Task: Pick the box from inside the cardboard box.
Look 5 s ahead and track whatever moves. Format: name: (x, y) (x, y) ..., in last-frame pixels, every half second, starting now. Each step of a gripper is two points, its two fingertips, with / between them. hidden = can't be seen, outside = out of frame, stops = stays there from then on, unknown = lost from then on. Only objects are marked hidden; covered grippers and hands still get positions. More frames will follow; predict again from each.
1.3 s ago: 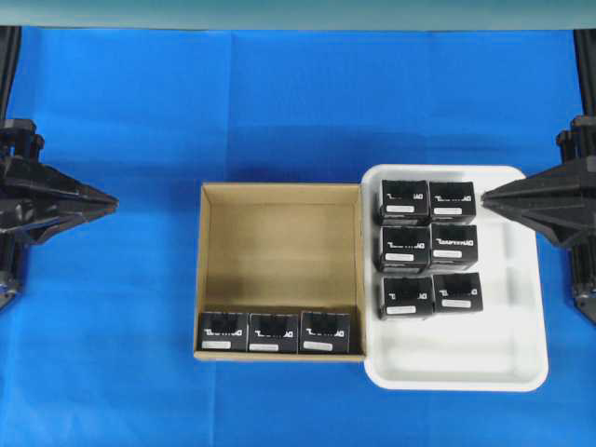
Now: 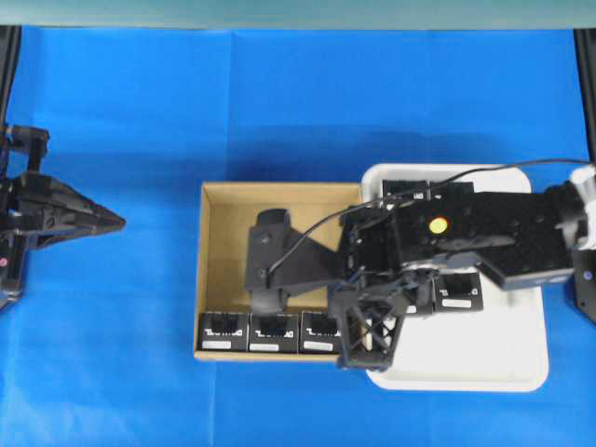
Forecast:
small black box with white label: (325, 332) (325, 332) (325, 332) (325, 332) (325, 332) (325, 332) (325, 327) (324, 309) (324, 295) stops
robot's right gripper: (339, 312)/(339, 312) (323, 317)/(323, 317) (320, 319)/(320, 314) (315, 331)/(320, 268) (316, 345)/(320, 282) (321, 353)/(322, 291) (322, 348)/(324, 287) (321, 318)/(324, 259) (322, 306)/(325, 248) (316, 306)/(320, 245) (314, 318)/(314, 256)

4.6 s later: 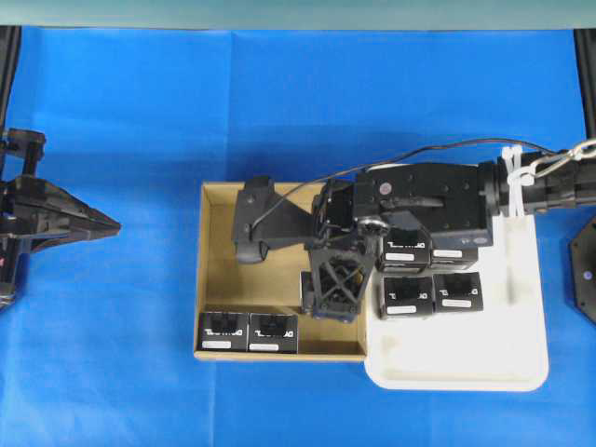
small black box with white label: (325, 291) (325, 291) (325, 291) (325, 291) (322, 291) (319, 291) (357, 294) (396, 320) (413, 346) stops
robot's right gripper: (316, 307)/(320, 246) (314, 319)/(313, 257) (320, 327)/(317, 265) (321, 332)/(317, 272) (325, 333)/(320, 274) (315, 321)/(312, 284) (327, 290)/(325, 248) (398, 357)/(394, 312) (406, 381)/(403, 339) (409, 373)/(406, 332) (403, 367)/(401, 327)

